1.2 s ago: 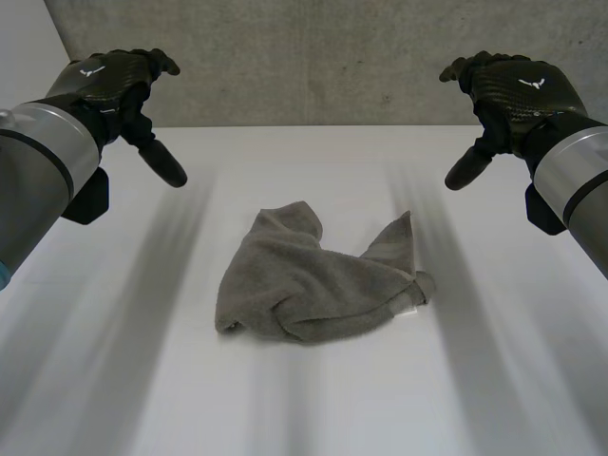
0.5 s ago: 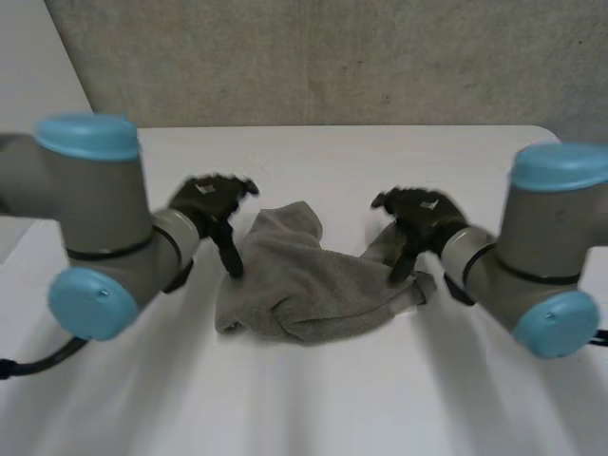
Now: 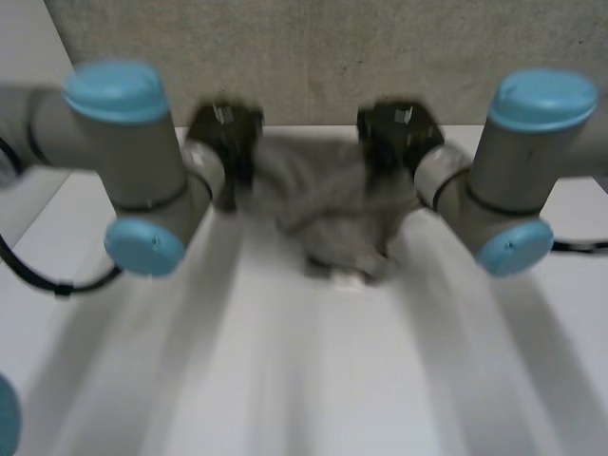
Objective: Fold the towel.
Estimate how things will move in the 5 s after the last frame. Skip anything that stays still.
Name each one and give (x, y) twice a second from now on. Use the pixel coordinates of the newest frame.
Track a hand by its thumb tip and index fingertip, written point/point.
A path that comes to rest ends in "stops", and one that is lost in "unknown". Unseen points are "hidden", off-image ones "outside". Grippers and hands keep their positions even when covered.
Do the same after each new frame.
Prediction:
gray towel: (328, 199) (290, 237) (306, 266) (329, 276) (334, 255) (339, 166) (316, 166) (308, 197) (304, 235) (299, 273) (300, 273)
left black-gloved robot hand: (248, 179)/(257, 155) (260, 270)/(269, 224) (256, 268)/(265, 208) (289, 253)/(309, 210) (285, 223)/(301, 193) (187, 105)/(185, 80) (164, 98)/(162, 74) (142, 151)/(130, 113) (120, 219)/(96, 162) (98, 287)/(62, 212) (133, 321)/(147, 248)
right black-gloved robot hand: (374, 178)/(367, 155) (351, 283)/(343, 193) (400, 293)/(382, 266) (446, 291)/(430, 266) (452, 255)/(437, 229) (475, 112)/(467, 87) (430, 100)/(417, 75) (423, 165)/(406, 139) (426, 249)/(406, 220) (429, 333)/(406, 302) (429, 327)/(408, 293)

